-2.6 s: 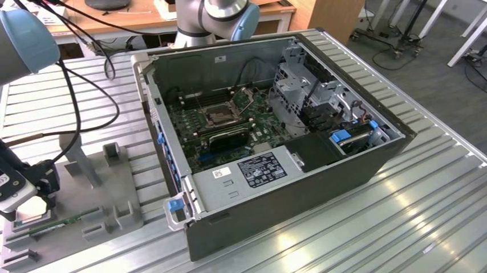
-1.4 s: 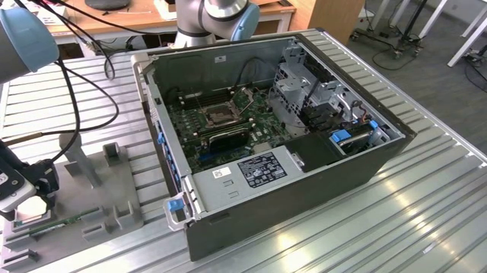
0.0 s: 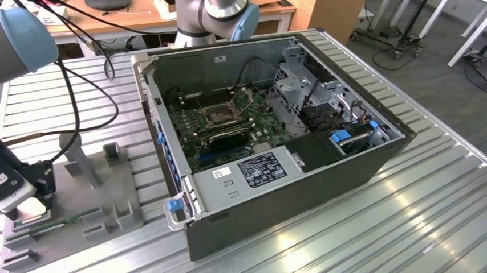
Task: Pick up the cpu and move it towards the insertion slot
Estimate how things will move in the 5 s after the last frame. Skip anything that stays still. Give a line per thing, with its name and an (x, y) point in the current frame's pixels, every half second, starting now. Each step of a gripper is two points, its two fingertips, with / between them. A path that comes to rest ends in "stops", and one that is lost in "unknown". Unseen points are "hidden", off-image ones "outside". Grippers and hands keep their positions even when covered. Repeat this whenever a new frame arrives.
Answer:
silver square CPU: (30, 209) (30, 209) (30, 209) (30, 209) (28, 206) (24, 204) (21, 201) (17, 198) (12, 194) (8, 189) (4, 185)
black two-finger gripper: (49, 207)/(14, 218) (49, 207)/(14, 218) (49, 207)/(14, 218) (49, 207)/(14, 218) (47, 205)/(11, 216) (44, 202)/(8, 213) (41, 199)/(4, 211) (38, 196)/(1, 208) (34, 192)/(0, 203) (29, 188)/(0, 198) (25, 184)/(0, 193)

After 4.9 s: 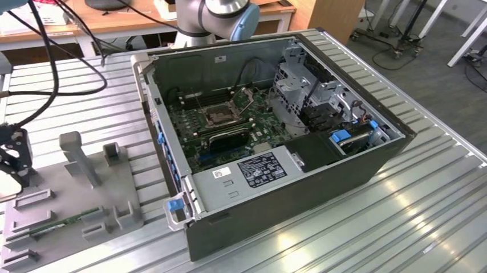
silver square CPU: (5, 186) (3, 182) (1, 179) (1, 179) (1, 178) (1, 177) (0, 176) (0, 174) stops
black two-finger gripper: (26, 184)/(0, 194) (23, 181)/(0, 190) (20, 179)/(0, 188) (20, 178)/(0, 187) (19, 178)/(0, 186) (18, 177)/(0, 185) (17, 175)/(0, 183) (15, 174)/(0, 181) (14, 172)/(0, 180) (12, 170)/(0, 178) (11, 169)/(0, 176)

